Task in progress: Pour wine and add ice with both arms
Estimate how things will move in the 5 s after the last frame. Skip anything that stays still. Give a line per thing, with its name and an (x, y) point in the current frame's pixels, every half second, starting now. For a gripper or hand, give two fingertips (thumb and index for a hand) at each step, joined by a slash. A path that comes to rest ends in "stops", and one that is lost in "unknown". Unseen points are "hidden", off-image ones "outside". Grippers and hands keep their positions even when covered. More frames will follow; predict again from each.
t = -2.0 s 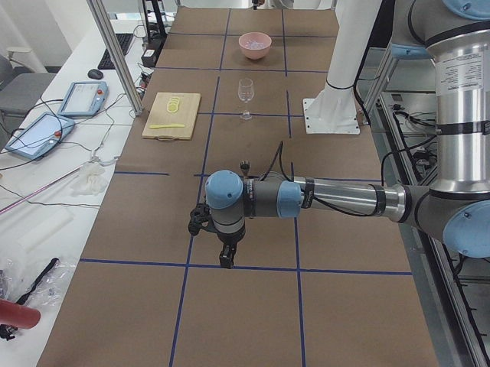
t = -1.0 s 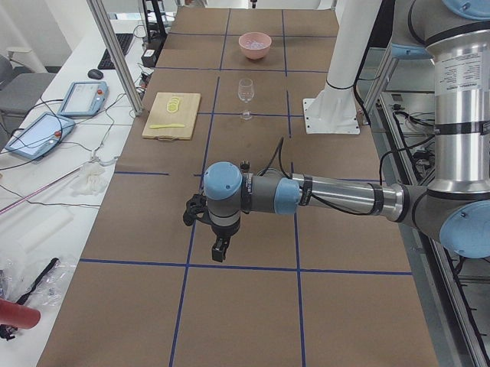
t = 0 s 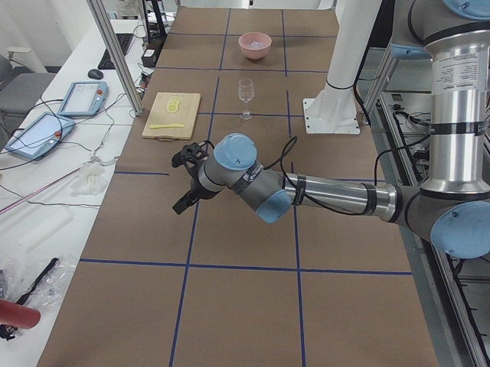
steel jigger: hidden hidden (245, 174) (245, 174) (245, 174) (245, 174) (245, 174) (245, 174) (245, 174) (245, 167) (244, 158)
human hand on the left: outside outside outside outside (74, 6)/(74, 11) (87, 16)/(86, 21) (98, 25)/(97, 31) outside outside outside outside
robot's left gripper: (180, 209)/(201, 193) (192, 182)/(210, 166) (208, 169)/(222, 153) (221, 167)/(232, 151) (239, 170)/(246, 154) (243, 177)/(249, 162) (243, 182)/(248, 168) (242, 178)/(245, 171) (242, 177)/(245, 170) (242, 176)/(244, 171) (242, 171)/(244, 167)

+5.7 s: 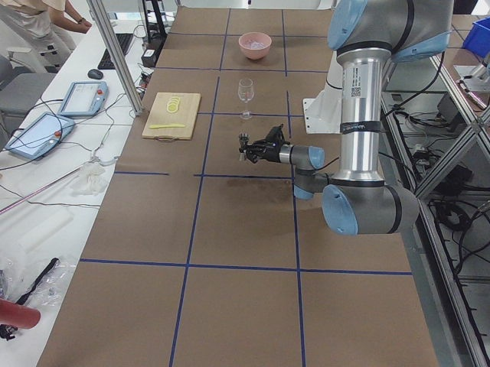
steel jigger: (243, 147) (237, 123) (232, 104) (233, 95) (235, 90) (238, 87) (240, 86) (240, 84) (239, 81) (239, 78) (239, 75)
human hand on the left: (87, 27)/(90, 30) (87, 21)/(89, 25) (88, 17)/(90, 21) (95, 17)/(98, 21) (106, 17)/(110, 23) (119, 18)/(124, 25) (128, 20)/(132, 26) (118, 22)/(122, 27) (109, 32)/(113, 37) (105, 48)/(109, 52) (101, 63)/(105, 68)
human hand on the right: (88, 23)/(92, 26) (88, 14)/(92, 18) (97, 8)/(100, 12) (122, 7)/(128, 10) (133, 9)/(139, 13) (135, 12)/(140, 17) (136, 15)/(141, 21) (136, 17)/(141, 23) (132, 17)/(137, 23) (125, 18)/(130, 21) (118, 19)/(123, 19)
robot's left gripper: (239, 149)/(242, 147) (230, 128)/(232, 126) (228, 105)/(231, 104) (229, 96)/(231, 95) (232, 91)/(234, 91) (236, 88)/(238, 90) (238, 87)/(240, 90) (238, 85)/(239, 88) (238, 80)/(239, 84) (238, 75)/(239, 79) (237, 72)/(238, 75)

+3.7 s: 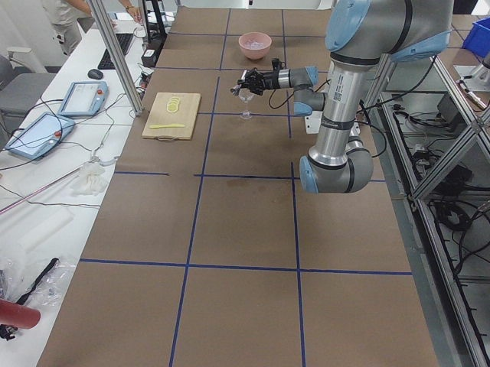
steel jigger: (240, 83) (239, 80) (239, 77) (239, 74) (239, 86) (238, 100) (238, 113) (239, 138) (239, 158) (240, 174) (240, 175)
human hand on the left: (112, 22)/(116, 27) (108, 38)/(112, 42) (103, 53)/(108, 58) (99, 69)/(104, 73) stops
human hand on the right: (136, 17)/(142, 24) (129, 18)/(135, 22) (123, 18)/(128, 20) (116, 19)/(121, 19) stops
robot's left gripper: (238, 83)/(239, 87) (237, 78)/(238, 82) (238, 73)/(239, 76) (237, 74)/(238, 78) (237, 80)/(238, 83) (235, 92)/(237, 93) (235, 113)/(237, 111) (236, 141)/(237, 138) (237, 167)/(238, 163) (237, 177)/(237, 174) (236, 178)/(237, 174)

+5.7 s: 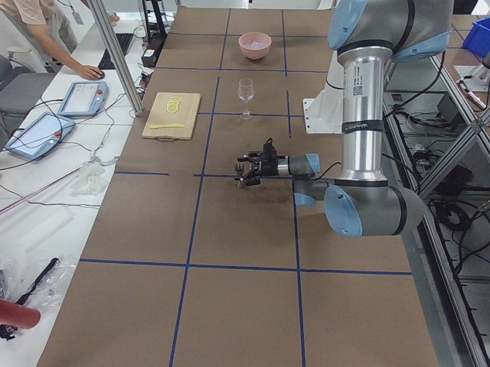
robot's left gripper: (235, 178)/(238, 161) (231, 171)/(235, 153) (215, 172)/(224, 156) (190, 188)/(204, 176) (170, 211)/(188, 199) (202, 253)/(213, 230) (227, 264)/(230, 236) (227, 261)/(230, 233) (225, 260)/(229, 231) stops
robot's right gripper: (251, 5)/outside (251, 5)/outside (251, 4)/outside (251, 5)/outside (251, 5)/outside (251, 5)/outside (249, 6)/(248, 0) (248, 24)/(248, 18) (251, 39)/(251, 32) (253, 45)/(253, 39) (255, 49)/(254, 44)

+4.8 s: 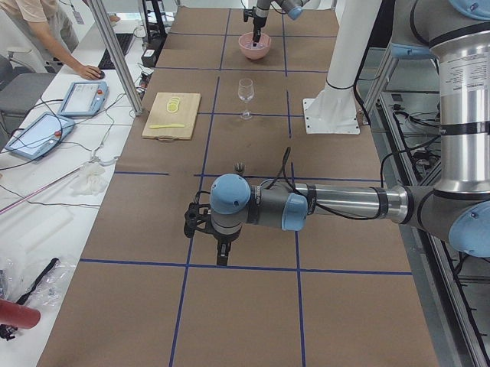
clear ice cube: (254, 45) (254, 44) (253, 43) (249, 43) (243, 47) (246, 61) (248, 74) (248, 79) (247, 84) (247, 88) (246, 93)
robot's right gripper: (254, 48)/(254, 42) (255, 49)/(255, 45) (254, 47)/(254, 45) (249, 44)/(249, 42) (242, 47)/(242, 45) (244, 63)/(244, 61) (247, 75)/(247, 73) (246, 80)/(246, 78) (247, 82)/(248, 73) (242, 66)/(242, 57) (231, 34)/(229, 26)

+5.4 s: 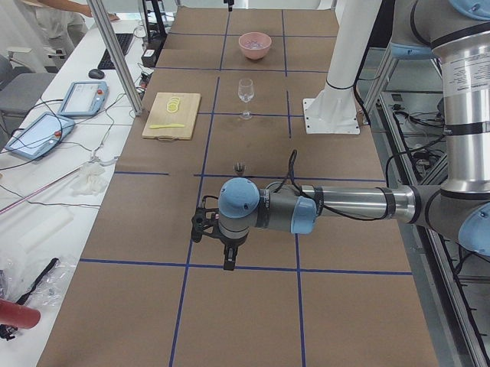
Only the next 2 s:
robot's right gripper: (231, 12)/(226, 5) (243, 0)/outside outside (252, 1)/outside (252, 5)/outside

